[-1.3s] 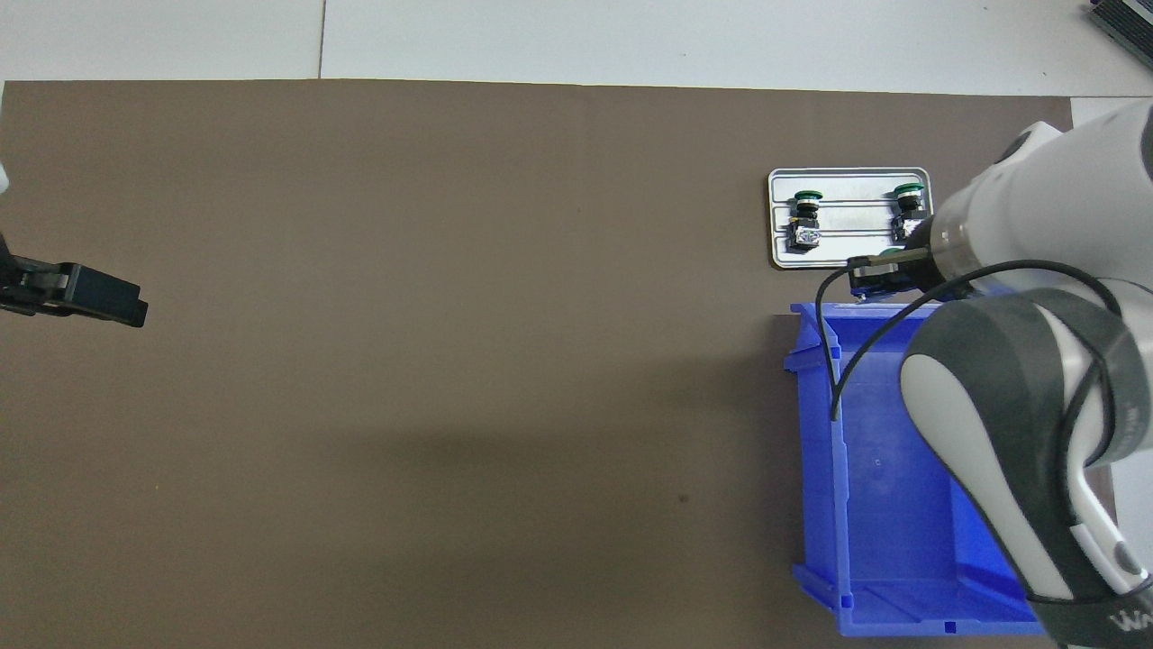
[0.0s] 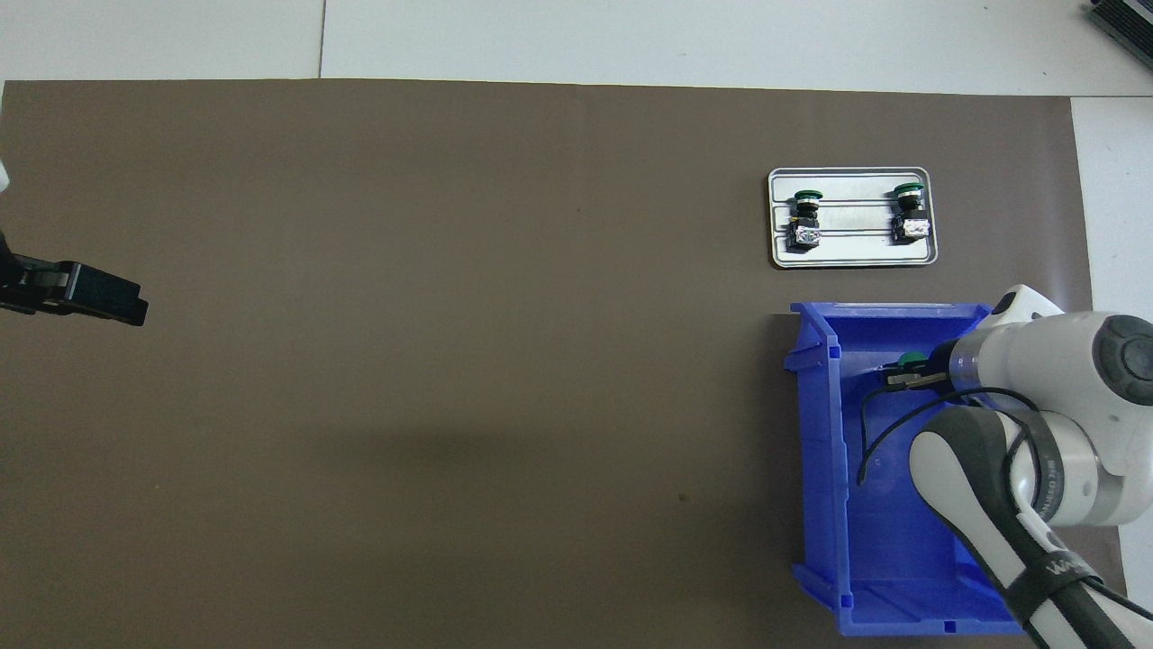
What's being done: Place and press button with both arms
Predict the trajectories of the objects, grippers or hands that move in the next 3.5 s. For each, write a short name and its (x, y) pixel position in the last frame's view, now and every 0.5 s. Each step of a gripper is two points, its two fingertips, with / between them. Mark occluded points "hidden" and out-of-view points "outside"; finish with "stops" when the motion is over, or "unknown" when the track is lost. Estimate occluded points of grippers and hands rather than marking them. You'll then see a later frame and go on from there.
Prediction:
robot's right gripper: (914, 373)/(886, 377) (915, 371)/(876, 376) (979, 347)/(907, 354) (1064, 311)/(978, 316) outside/(1131, 306) outside/(1116, 314) outside/(1081, 313) outside/(1071, 314)

